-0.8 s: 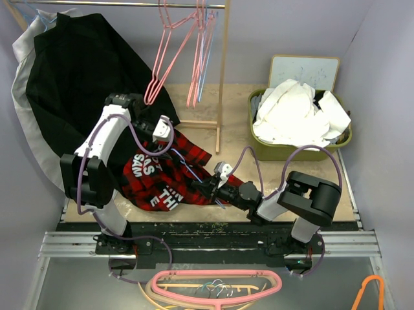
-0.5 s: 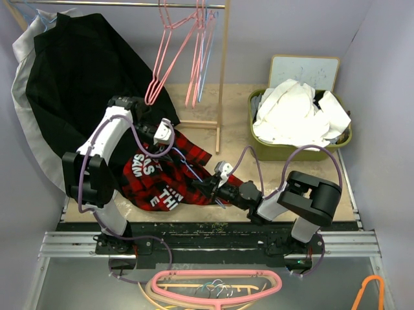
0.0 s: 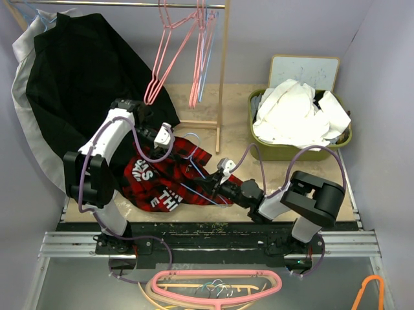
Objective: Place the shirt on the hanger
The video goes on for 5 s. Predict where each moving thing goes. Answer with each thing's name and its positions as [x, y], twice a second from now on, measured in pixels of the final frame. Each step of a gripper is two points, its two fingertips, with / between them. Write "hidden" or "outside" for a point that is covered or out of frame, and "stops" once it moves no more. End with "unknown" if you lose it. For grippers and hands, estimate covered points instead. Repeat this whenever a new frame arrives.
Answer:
red and black plaid shirt: [171, 176] [168, 174] [160, 172] [155, 168] [154, 169] [161, 169] [174, 165] [173, 163] [172, 161] [174, 160] [164, 159]
light blue hanger: [188, 169] [182, 151] [176, 140] [168, 133] [169, 134] [165, 137] [165, 136] [162, 133] [162, 130] [164, 127] [163, 131]
robot's left gripper: [178, 160]/[178, 160] [174, 144]/[174, 144] [158, 137]/[158, 137] [149, 133]/[149, 133] [149, 135]/[149, 135] [145, 137]/[145, 137] [143, 135]/[143, 135] [140, 130]/[140, 130] [139, 127]/[140, 127] [148, 126]/[148, 126] [151, 131]/[151, 131]
robot's right gripper: [193, 179]/[193, 179] [195, 169]/[209, 153] [238, 171]/[247, 155] [200, 175]/[209, 166] [188, 176]/[193, 169] [206, 161]/[206, 161] [224, 146]/[224, 146] [222, 147]/[222, 147] [218, 146]/[218, 146] [187, 142]/[188, 142] [150, 175]/[151, 173]

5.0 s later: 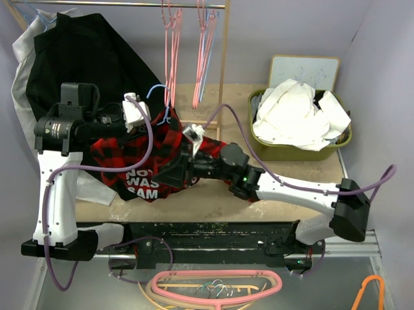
red and black plaid shirt: [163, 159] [168, 174] [170, 178] [171, 178] [172, 177] [176, 181] [177, 181] [173, 152] [171, 120] [192, 124] [162, 99]
light blue hanger: [163, 132] [168, 153] [173, 159] [174, 160] [173, 160] [181, 164] [186, 166] [176, 117] [175, 65] [181, 57] [154, 40]
robot's left gripper: [150, 131]/[150, 131] [151, 148]/[151, 148] [157, 152]/[157, 152] [159, 154]/[159, 154] [160, 153]/[160, 153] [150, 140]/[150, 167] [95, 112]/[117, 134] [17, 66]/[68, 74] outside/[46, 66] [3, 81]/[48, 72] outside/[46, 73]
robot's right gripper: [152, 177]/[153, 173] [202, 187]/[212, 160] [212, 186]/[219, 161] [203, 182]/[203, 181] [196, 175]/[196, 174] [206, 181]/[206, 181] [209, 187]/[209, 186] [180, 146]/[180, 146] [190, 92]/[191, 91] [194, 88]/[195, 88] [167, 61]/[168, 61]

